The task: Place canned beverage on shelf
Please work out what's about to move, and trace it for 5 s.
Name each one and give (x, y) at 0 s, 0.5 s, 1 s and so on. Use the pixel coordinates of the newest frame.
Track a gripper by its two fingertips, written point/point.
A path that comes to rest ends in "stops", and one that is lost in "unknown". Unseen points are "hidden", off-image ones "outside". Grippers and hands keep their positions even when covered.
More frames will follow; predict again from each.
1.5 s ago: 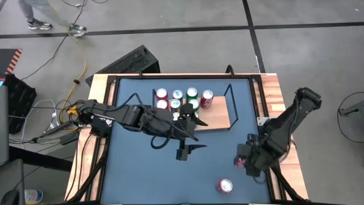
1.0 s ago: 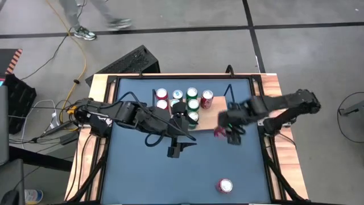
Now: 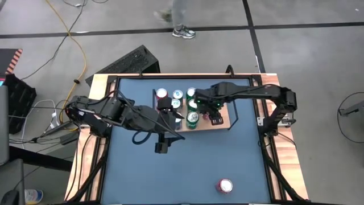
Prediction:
robot's left gripper: (185, 118)/(184, 137) (184, 119)/(183, 137) (184, 118)/(184, 137) (185, 116)/(185, 135) (189, 114)/(188, 133) (188, 114)/(188, 133) (187, 115)/(187, 134) (189, 120)/(189, 138) (191, 123)/(192, 141) stops
robot's right gripper: (211, 117)/(209, 106) (210, 115)/(208, 104) (212, 116)/(210, 103) (219, 111)/(221, 99) (217, 116)/(217, 114) (213, 114)/(213, 114) (212, 112)/(212, 112) (226, 127)/(225, 125) (232, 164)/(229, 151) (237, 186)/(227, 176) (233, 190)/(221, 184)

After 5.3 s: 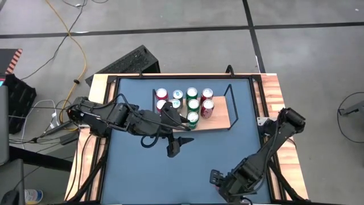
dark red soda can: hidden hidden hidden hidden (204, 165) (201, 160) (199, 158) stops
robot's left gripper: (191, 122)/(194, 139) (191, 122)/(194, 139) (191, 122)/(194, 139) (190, 124)/(192, 142) (183, 131)/(181, 151) (180, 145)/(177, 164) (183, 149)/(180, 167) (200, 150)/(197, 167) (206, 152)/(204, 167) (205, 148)/(203, 162) (203, 151)/(202, 164)
robot's right gripper: (231, 190)/(218, 186) (230, 193)/(218, 188) (223, 190)/(216, 183) (210, 179)/(209, 169) (201, 165)/(205, 156) (198, 161)/(203, 152) (198, 161)/(202, 150) (214, 161)/(217, 149) (226, 169)/(228, 157) (228, 173)/(231, 160) (229, 174)/(231, 161)

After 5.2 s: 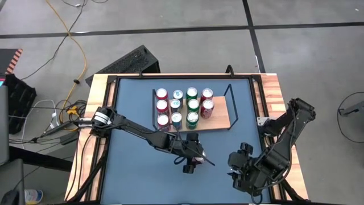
dark red soda can: (198, 157) (206, 151) (211, 133) (208, 124) stops
robot's left gripper: (203, 152)/(202, 163) (211, 146)/(211, 159) (215, 125)/(216, 137) (212, 116)/(213, 127) (211, 115)/(213, 126) (212, 115)/(213, 126) (211, 112)/(213, 123) (211, 110)/(212, 123) (211, 114)/(213, 127) (211, 109)/(213, 122) (215, 124)/(214, 135)
robot's right gripper: (229, 173)/(231, 161) (233, 177)/(236, 164) (238, 181)/(242, 168) (239, 181)/(242, 169) (238, 179)/(242, 167) stops

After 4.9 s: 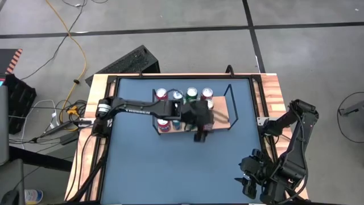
robot's left gripper: (215, 117)/(214, 130) (213, 134)/(213, 135) (210, 128)/(210, 128) (210, 123)/(210, 123) (217, 126)/(217, 126) (192, 113)/(192, 114) (157, 120)/(156, 120) (144, 135)/(143, 136) (122, 121)/(122, 121) (117, 120)/(117, 121) (123, 119)/(123, 120)
robot's right gripper: (236, 178)/(239, 166) (234, 178)/(238, 166) (234, 178)/(238, 166) (234, 178)/(238, 166) (231, 176)/(235, 163) (224, 164)/(224, 148) (224, 140)/(224, 123) (233, 123)/(231, 108) (249, 112)/(245, 100) (259, 103)/(255, 93) (250, 105)/(249, 98)

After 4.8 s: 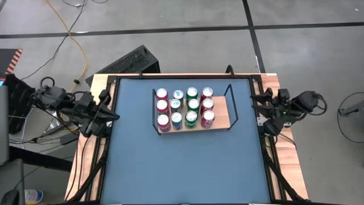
robot's left gripper: (120, 117)/(120, 118) (130, 127)/(130, 127) (133, 130)/(133, 130) (135, 134)/(135, 134) (124, 125)/(124, 125) (137, 131)/(137, 131) (136, 136)/(136, 136) (139, 141)/(139, 142) stops
robot's right gripper: (254, 104)/(252, 96) (246, 110)/(245, 102) (243, 130)/(239, 120) (238, 137)/(233, 127) (238, 137)/(233, 126) (237, 136)/(233, 126) (233, 135)/(231, 124) stops

